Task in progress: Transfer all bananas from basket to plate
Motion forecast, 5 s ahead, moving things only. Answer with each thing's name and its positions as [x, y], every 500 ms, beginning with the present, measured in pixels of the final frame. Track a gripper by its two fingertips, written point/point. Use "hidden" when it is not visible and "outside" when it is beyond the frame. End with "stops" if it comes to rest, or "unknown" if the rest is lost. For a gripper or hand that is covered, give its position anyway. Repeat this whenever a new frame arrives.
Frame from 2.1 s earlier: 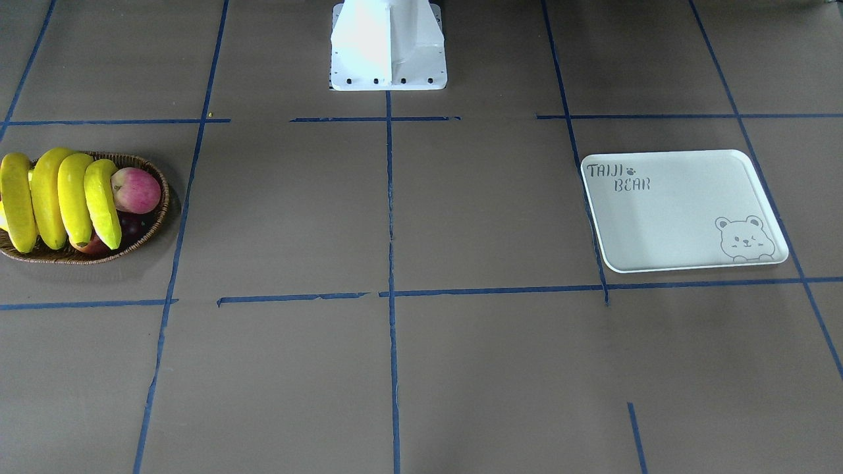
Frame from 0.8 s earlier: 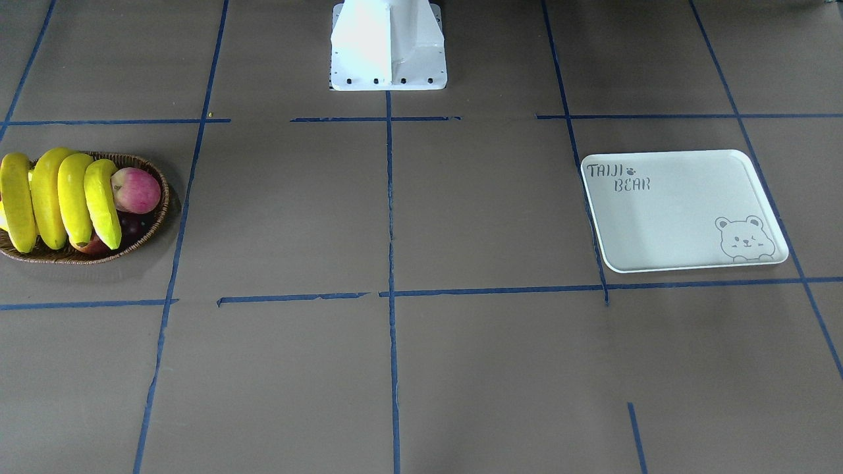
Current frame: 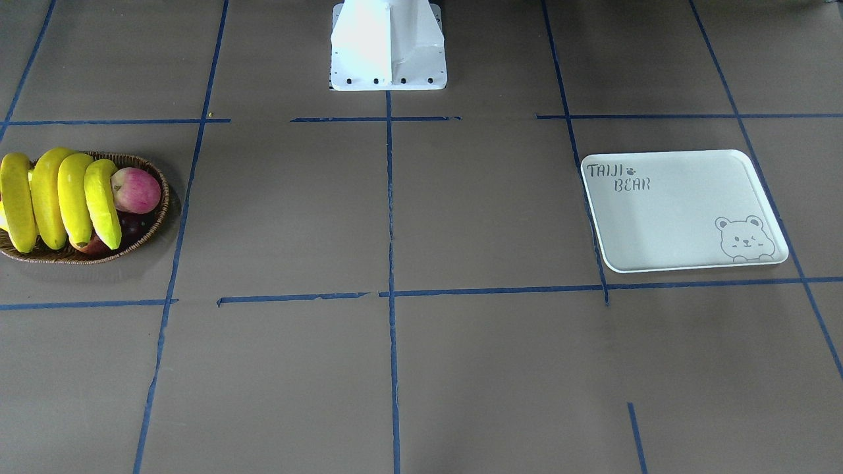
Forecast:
robot's right gripper: outside outside outside outside [8, 164]/outside [23, 162]/outside [28, 163]/outside [29, 165]/outside [34, 165]/outside [32, 166]/outside [29, 170]/outside

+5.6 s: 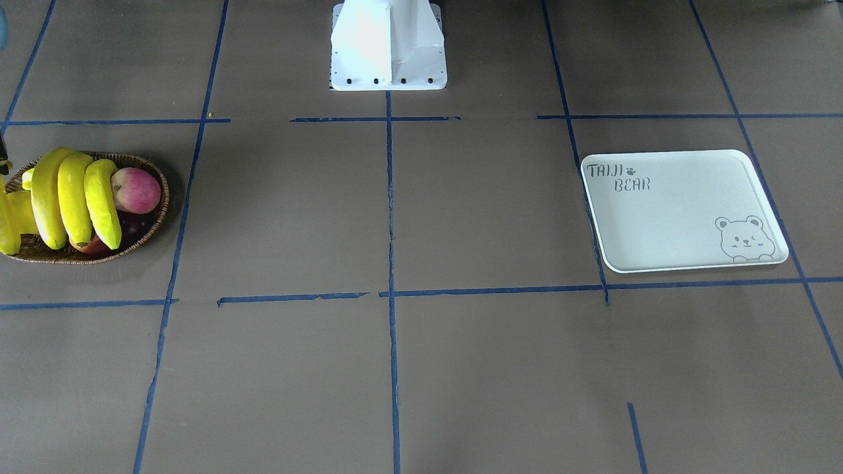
darker yellow banana: [4, 211] hidden hidden hidden [271, 190] [341, 148] [386, 121] [391, 117] [394, 116] [396, 116] [403, 122]
robot's left gripper: outside outside outside/[820, 152] [744, 172]/[710, 168] [620, 170]/[596, 163] [504, 151]/[479, 141] [444, 137]/[416, 129] [420, 130]/[390, 121] [403, 127]/[373, 118] [394, 132]/[377, 127] [396, 140]/[385, 137]
robot's right gripper: [9, 171]/outside outside [17, 186]/outside [183, 174]/[163, 179] [320, 145]/[302, 153] [380, 100]/[363, 112] [405, 82]/[388, 96] [408, 79]/[392, 92] [411, 76]/[394, 90] [412, 76]/[395, 90] [416, 66]/[384, 92]

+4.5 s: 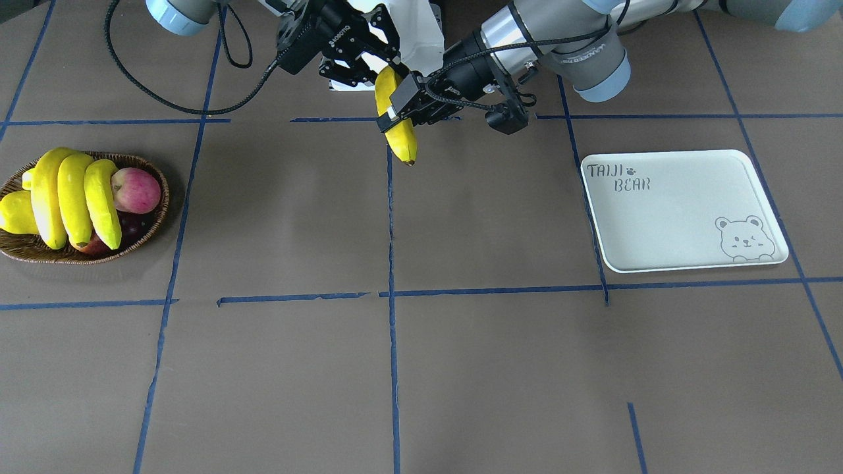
darker yellow banana: [395, 116] [403, 122] [416, 129] [559, 154] [692, 178] [708, 186] [724, 193] [735, 201] [730, 209] stops
robot's left gripper: [394, 131]/[376, 126] [395, 139]/[384, 136] [432, 175]/[421, 176] [560, 207]/[550, 210] [691, 199]/[680, 202] [722, 205]/[710, 209] [729, 215]/[717, 219] [742, 220]/[729, 225] [751, 219]/[723, 229] [762, 212]/[727, 224] [751, 205]/[715, 217]
robot's right gripper: [412, 76]/[395, 90] [416, 67]/[384, 92] [406, 63]/[364, 94] [362, 79]/[315, 102] [296, 127]/[242, 140] [260, 141]/[204, 153] [251, 141]/[195, 154] [250, 142]/[193, 154] [245, 143]/[189, 155] [192, 152]/[134, 164] [113, 144]/[57, 157]

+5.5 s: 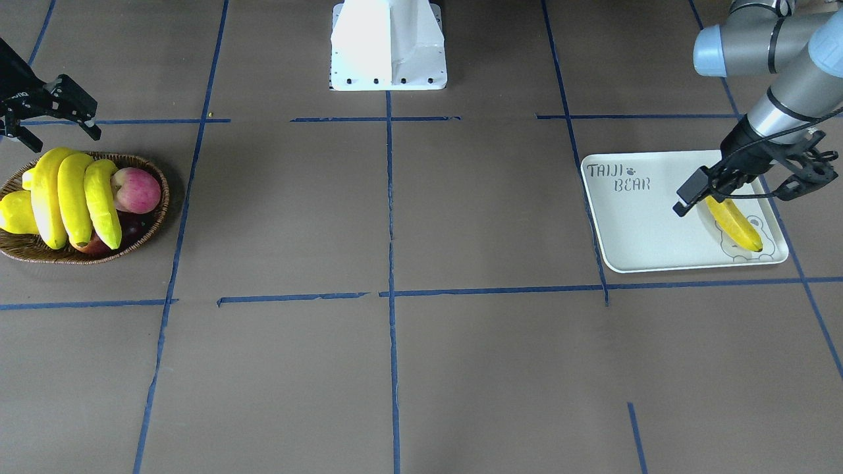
bright yellow banana: [75, 198] [75, 198] [75, 198] [75, 198] [75, 198] [74, 199] [73, 201] [72, 203] [52, 190] [74, 175] [184, 156]
robot's left gripper: [704, 201]/[669, 214] [686, 201]/[650, 214] [685, 201]/[649, 214] [685, 201]/[649, 214] [685, 201]/[649, 214] [685, 201]/[649, 214] [684, 201]/[649, 213] [684, 200]/[648, 213] [684, 200]/[648, 213] [680, 199]/[644, 211] [616, 197]/[584, 208]
robot's right gripper: [94, 139]/[40, 150] [85, 154]/[36, 165] [81, 162]/[40, 172] [79, 168]/[45, 176] [83, 174]/[54, 181] [85, 176]/[56, 183] [84, 178]/[55, 184] [82, 179]/[60, 184] [71, 172]/[48, 177] [58, 151]/[33, 158] [181, 150]/[160, 157]

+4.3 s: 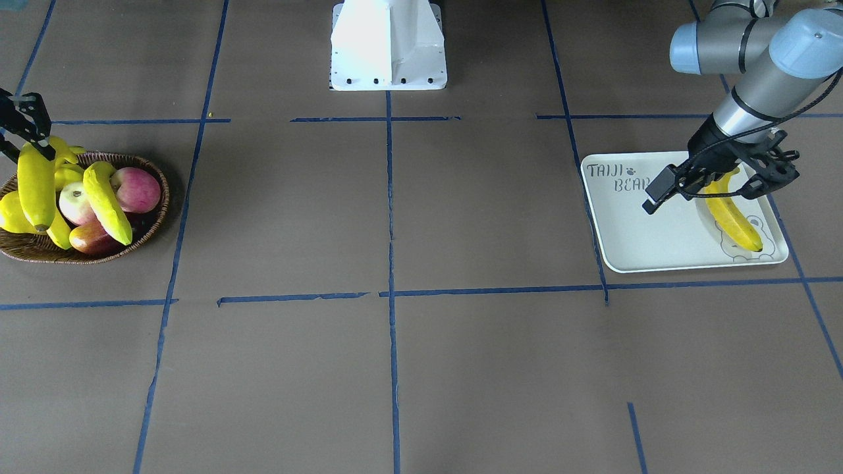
bright yellow banana: [38, 182] [148, 162] [258, 142] [349, 124] [364, 113] [379, 102] [393, 93] [398, 96] [441, 110] [532, 139] [623, 167]
robot's left gripper: [683, 199]/[647, 212] [645, 199]/[611, 211] [561, 186]/[534, 193] [483, 147]/[453, 140] [434, 118]/[400, 106] [414, 112]/[378, 98] [400, 108]/[369, 96] [390, 109]/[376, 103] [413, 139]/[399, 135] [548, 203]/[535, 204] [664, 201]/[650, 205]
robot's right gripper: [51, 157]/[26, 163] [125, 152]/[103, 160] [300, 130]/[280, 136] [381, 85]/[362, 95] [399, 68]/[380, 79] [404, 63]/[385, 74] [405, 62]/[386, 73] [409, 57]/[382, 74] [413, 36]/[367, 66] [379, 51]/[332, 79] [328, 93]/[279, 109]

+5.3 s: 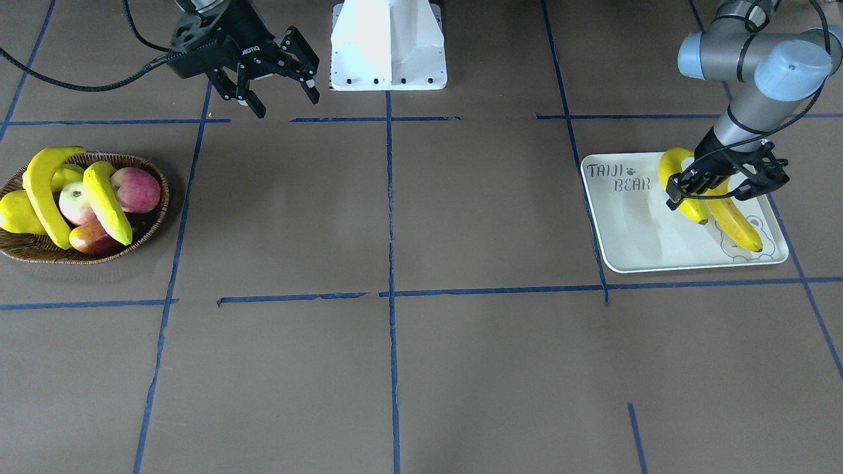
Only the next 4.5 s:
bright yellow banana: [681, 186] [692, 193] [694, 197] stops
robot's left gripper: [684, 204]/[670, 208] [698, 211]/[684, 216] [726, 208]/[686, 217] [710, 188]/[667, 198] [659, 182]/[615, 195] [613, 175]/[571, 189] [597, 172]/[555, 186] stops
robot's right gripper: [317, 102]/[267, 116] [313, 105]/[263, 119] [302, 111]/[251, 124] [234, 118]/[182, 131] [155, 124]/[100, 137] [62, 132]/[13, 136] [40, 155]/[4, 155] [38, 164]/[6, 161] [54, 169]/[20, 166] [58, 172]/[29, 169]

